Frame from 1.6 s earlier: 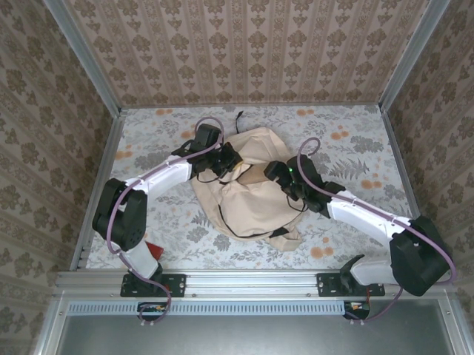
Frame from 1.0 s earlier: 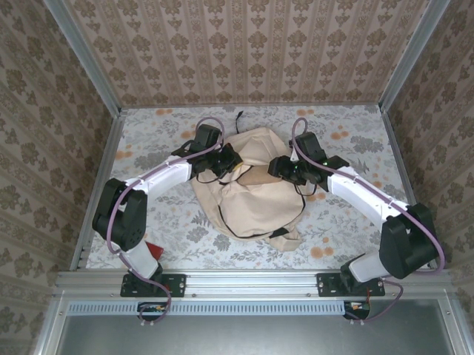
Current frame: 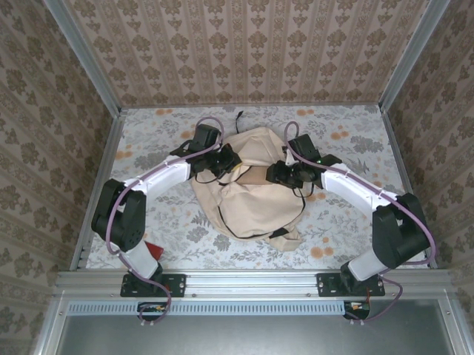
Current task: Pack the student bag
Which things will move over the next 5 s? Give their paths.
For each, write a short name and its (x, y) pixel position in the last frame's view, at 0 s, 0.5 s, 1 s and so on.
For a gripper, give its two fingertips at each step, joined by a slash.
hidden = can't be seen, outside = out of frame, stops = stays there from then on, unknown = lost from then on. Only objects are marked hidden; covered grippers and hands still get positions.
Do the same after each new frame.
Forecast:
red wallet: (144, 251) (144, 251) (144, 251) (144, 251) (144, 251) (144, 251) (144, 251) (148, 248) (168, 232) (173, 228) (176, 225)
robot's left gripper: (240, 163)/(240, 163) (239, 167)/(239, 167) (240, 168)/(240, 168) (239, 168)/(239, 167) (236, 166)/(241, 162) (199, 177)/(214, 166) (149, 231)/(170, 216) (149, 249)/(166, 231) (175, 221)/(191, 205) (162, 225)/(182, 210) (167, 237)/(182, 224)
robot's right gripper: (267, 178)/(276, 181) (252, 174)/(256, 177) (252, 182)/(257, 183) (249, 174)/(251, 175) (246, 168)/(250, 169) (254, 174)/(276, 177) (257, 177)/(282, 179) (257, 177)/(282, 179) (256, 178)/(282, 180) (248, 179)/(272, 180) (242, 184)/(266, 184)

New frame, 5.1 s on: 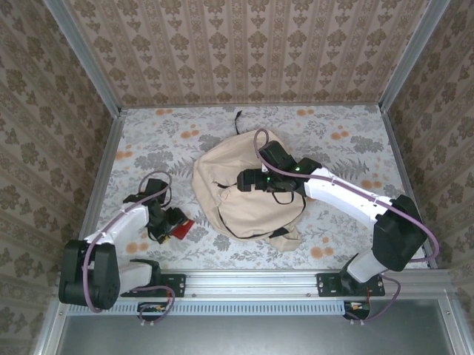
red wallet: (176, 225) (182, 215) (184, 209) (186, 182) (223, 164) (248, 166) (253, 173) (260, 189) (258, 182) (255, 172) (252, 171)
robot's left gripper: (169, 236)/(183, 224) (175, 224)/(182, 219) (178, 216)/(179, 214) (179, 189)/(180, 188) (227, 167)/(227, 167) (240, 172)/(240, 172) (228, 174)/(241, 169) (198, 184)/(214, 175) (198, 185)/(214, 176) (204, 188)/(219, 179) (204, 188)/(219, 179)
robot's right gripper: (242, 184)/(267, 184) (242, 184)/(267, 184) (242, 184)/(267, 184) (243, 181)/(267, 182) (246, 166)/(259, 172) (252, 164)/(257, 166) (258, 168)/(258, 168) (263, 189)/(264, 190) (262, 180)/(263, 181) (259, 169)/(260, 170) (257, 168)/(262, 176)

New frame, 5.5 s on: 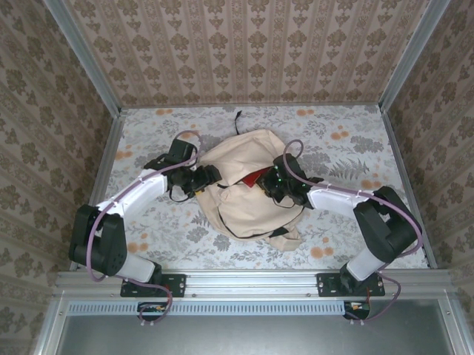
beige backpack: (249, 186) (246, 183) (243, 179) (241, 177) (240, 177) (241, 177) (239, 176) (239, 173) (239, 172) (240, 172) (250, 179)
red wallet: (254, 172) (248, 168) (241, 164) (237, 164) (237, 165) hidden hidden (244, 158) (244, 158) (245, 158) (257, 165)
robot's left gripper: (204, 189)/(218, 180) (206, 193)/(216, 186) (216, 198)/(222, 194) (217, 198)/(222, 195) (202, 188)/(207, 184) (213, 195)/(215, 193) (217, 204)/(218, 203) (208, 196)/(214, 191) (194, 192)/(203, 184) stops
robot's right gripper: (257, 183)/(259, 185) (249, 179)/(250, 179) (242, 174)/(242, 174) (240, 172)/(242, 175) (237, 178)/(239, 179) (232, 177)/(232, 177) (241, 166)/(241, 166) (247, 162)/(255, 163) (274, 175)/(294, 182) (282, 188)/(290, 192) (304, 201)/(307, 202)

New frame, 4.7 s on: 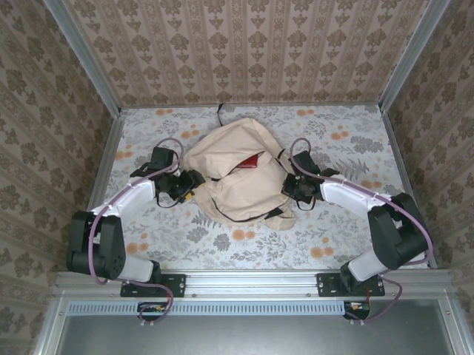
beige backpack: (240, 172) (257, 183) (262, 186) (264, 184) (264, 182) stops
red wallet: (246, 158) (265, 170) (269, 172) (268, 169) (267, 166) (267, 163) (267, 163) (267, 163) (267, 163) (267, 163) hidden
robot's left gripper: (193, 193)/(203, 184) (201, 192)/(210, 185) (222, 190)/(224, 188) (224, 192)/(227, 190) (225, 192)/(227, 191) (216, 187)/(221, 183) (186, 198)/(195, 188) (179, 203)/(189, 191) (179, 203)/(189, 191) (186, 200)/(196, 188) (219, 192)/(225, 184)
robot's right gripper: (287, 191)/(289, 192) (310, 203)/(321, 208) (280, 184)/(286, 186) (272, 178)/(274, 179) (264, 172)/(264, 172) (271, 172)/(281, 174) (234, 194)/(243, 185) (235, 194)/(240, 184) (239, 186)/(241, 183) (241, 175)/(241, 175) (249, 169)/(249, 168)

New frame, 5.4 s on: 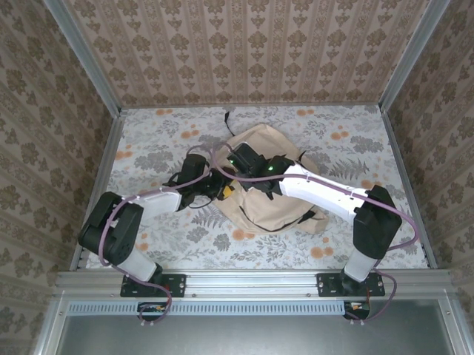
beige backpack: (265, 179) (269, 177) (270, 177) (275, 174) (275, 174) (276, 173) (275, 173) (273, 175) (269, 179) (266, 182) (264, 182)
robot's left gripper: (234, 188)/(239, 178) (238, 184)/(239, 184) (237, 186)/(237, 185) (232, 192)/(233, 191) (245, 184)/(252, 182) (254, 179)/(261, 180) (256, 180)/(258, 180) (250, 183)/(250, 183) (244, 188)/(244, 188) (236, 190)/(236, 190) (234, 190)/(234, 190)
robot's right gripper: (250, 170)/(251, 169) (253, 170)/(253, 170) (262, 164)/(262, 164) (262, 160)/(262, 160) (258, 160)/(259, 160) (258, 158)/(258, 158) (260, 159)/(260, 159) (264, 160)/(265, 160) (274, 157)/(275, 157) (286, 150)/(286, 150) (278, 153)/(278, 153)

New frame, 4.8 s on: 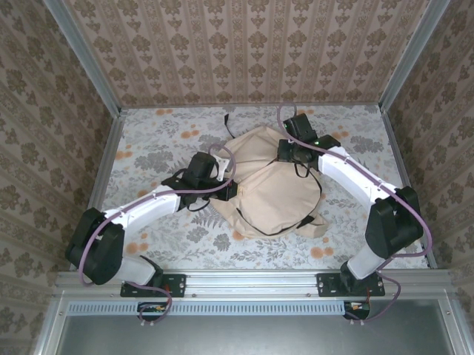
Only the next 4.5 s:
beige backpack: (266, 182) (262, 183) (263, 184) (262, 185) (257, 184) (251, 184) (246, 184) stops
robot's left gripper: (236, 189)/(236, 189) (233, 194)/(233, 194) (232, 193)/(232, 193) (232, 191)/(232, 191) (224, 192)/(224, 192) (217, 180)/(217, 180) (197, 151)/(212, 149) (133, 164)/(160, 154) (119, 189)/(144, 178) (133, 178)/(159, 173)
robot's right gripper: (287, 151)/(287, 151) (253, 166)/(253, 166) (289, 156)/(290, 157) (294, 155)/(295, 155) (290, 158)/(290, 158) (289, 167)/(290, 167) (285, 144)/(305, 150) (327, 143)/(355, 150) (329, 171)/(357, 175) (316, 162)/(343, 162)

